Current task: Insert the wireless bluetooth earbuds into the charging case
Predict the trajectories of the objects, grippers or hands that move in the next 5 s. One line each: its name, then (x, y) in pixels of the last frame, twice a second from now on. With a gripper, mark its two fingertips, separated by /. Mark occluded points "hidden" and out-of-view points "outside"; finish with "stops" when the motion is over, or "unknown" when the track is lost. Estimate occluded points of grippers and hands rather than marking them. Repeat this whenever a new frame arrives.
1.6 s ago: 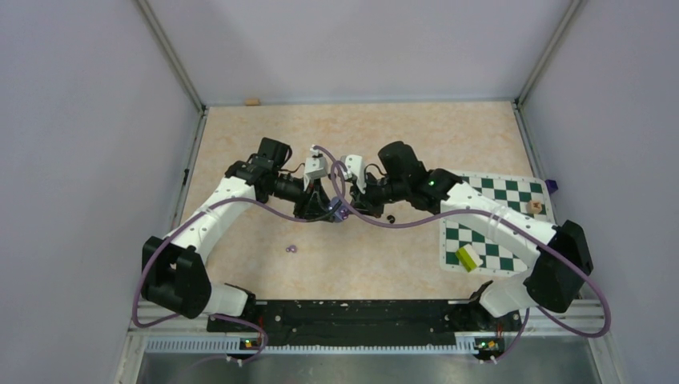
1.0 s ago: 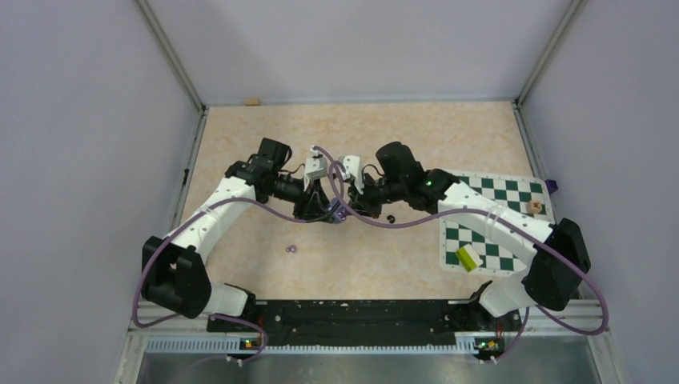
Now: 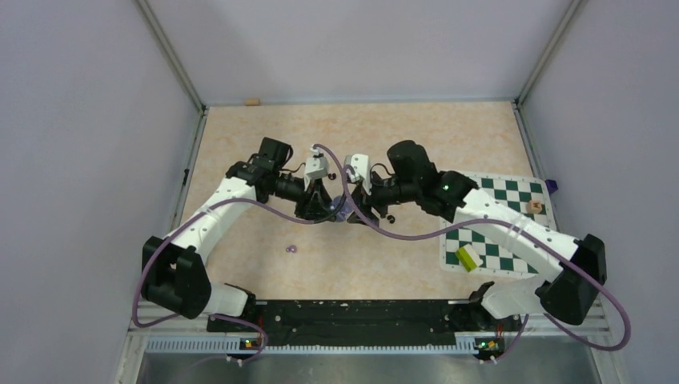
lavender charging case: (341, 209) (318, 192) (287, 188) (264, 194) (259, 198) stops
purple earbud: (343, 214) (321, 198) (290, 193) (267, 198) (264, 203) stops
purple earbud: (291, 249) (291, 249) (291, 249) (291, 249) (291, 249) (291, 249) (291, 249) (293, 257) (297, 263) (301, 264) (303, 264)
robot's left gripper: (336, 210)/(336, 218) (324, 202)/(325, 210) (282, 186)/(286, 196) (256, 195)/(262, 203) (258, 202)/(263, 210) stops
robot's right gripper: (348, 219)/(350, 198) (360, 202)/(366, 175) (339, 198)/(347, 182) (305, 217)/(313, 207) (292, 249)/(304, 233) (287, 248)/(300, 231) (289, 247)/(297, 234) (290, 255)/(297, 243) (296, 261)/(301, 249) (297, 268)/(305, 252) (301, 267)/(305, 256)

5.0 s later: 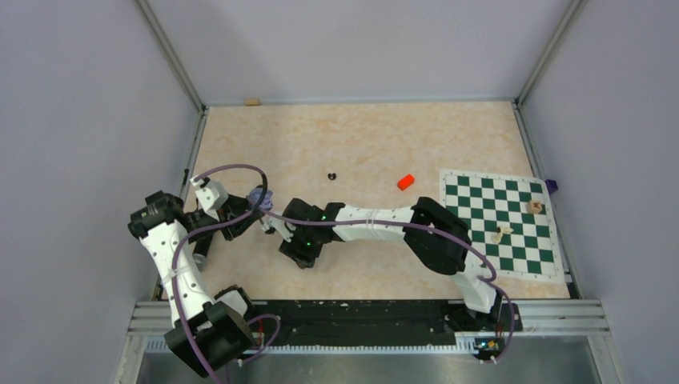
lavender charging case: (260, 198) (260, 198) (261, 198) (261, 198) (261, 198) (261, 198) (261, 198) (261, 198) (264, 197) (273, 191) (274, 194)
purple earbud: (303, 264) (303, 259) (307, 253) (307, 252) (307, 252) (309, 251) (315, 239) (332, 222) (355, 205) stops
robot's left gripper: (258, 202)/(264, 211) (259, 203)/(264, 212) (258, 202)/(264, 210) (258, 201)/(263, 209) (258, 201)/(263, 209) (258, 201)/(263, 209) (258, 201)/(263, 209) (258, 201)/(263, 209) (261, 199)/(266, 208) (271, 192)/(274, 201) (271, 194)/(273, 202)
robot's right gripper: (301, 267)/(305, 256) (305, 259)/(307, 253) (322, 225)/(326, 218) (316, 253)/(321, 238) (302, 257)/(308, 240) (303, 256)/(307, 245) (305, 250)/(306, 246) (337, 205)/(340, 203) (350, 206)/(357, 197) (347, 194)/(357, 183) (349, 221)/(356, 209)

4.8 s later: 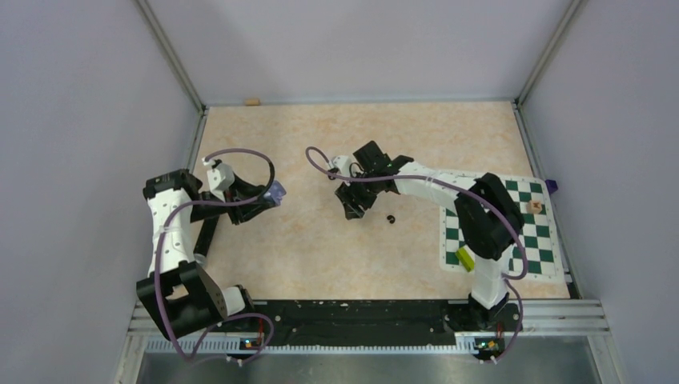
robot's right gripper: (347, 217)/(354, 205) (352, 221)/(359, 209) (360, 201)/(369, 189) (369, 191)/(379, 180) (366, 188)/(371, 185) (379, 194)/(382, 187) (372, 196)/(373, 188) (365, 206)/(364, 199) (361, 199)/(360, 195) stops

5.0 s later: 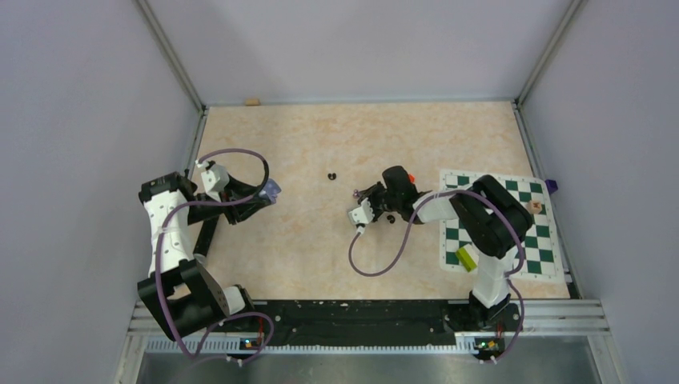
lavender charging case: (269, 191) (268, 191) (268, 191) (268, 191) (268, 191) (273, 193) (288, 193) (307, 193) (323, 194) (333, 199) (335, 202)
purple earbud: (271, 196) (270, 196) (269, 196) (269, 196) (269, 196) (274, 199) (289, 199) (307, 198) (323, 200) (333, 203) (335, 206)
purple earbud: (356, 194) (355, 194) (354, 194) (352, 192) (352, 194) (350, 192) (350, 189) (350, 193) (348, 202) (345, 205) (343, 207)
robot's left gripper: (266, 192)/(270, 200) (266, 192)/(269, 200) (265, 192)/(269, 200) (265, 192)/(269, 200) (265, 192)/(268, 200) (267, 193)/(270, 202) (285, 197)/(286, 206) (314, 196)/(314, 205) (327, 193)/(326, 201) (330, 199)/(329, 207) (332, 200)/(330, 209)
robot's right gripper: (360, 198)/(359, 194) (359, 198)/(357, 194) (357, 199)/(356, 197) (354, 198)/(353, 196) (352, 195)/(351, 194) (350, 193)/(350, 193) (356, 191)/(356, 191) (352, 194)/(352, 194) (352, 206)/(352, 205) (350, 207)/(350, 206) (345, 209)/(345, 209)

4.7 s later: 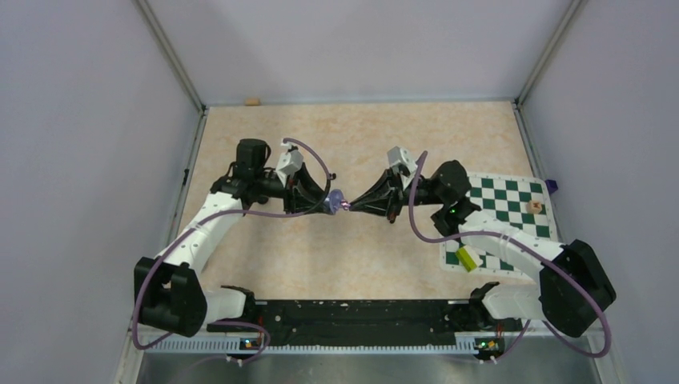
robot's right gripper: (349, 206)/(349, 205) (344, 209)/(344, 208) (345, 208)/(345, 208) (345, 207)/(345, 206) (344, 207)/(344, 206) (342, 209)/(342, 208) (342, 206)/(342, 206) (341, 206)/(342, 206) (340, 207)/(340, 206) (340, 213)/(341, 207) (356, 202)/(357, 183)

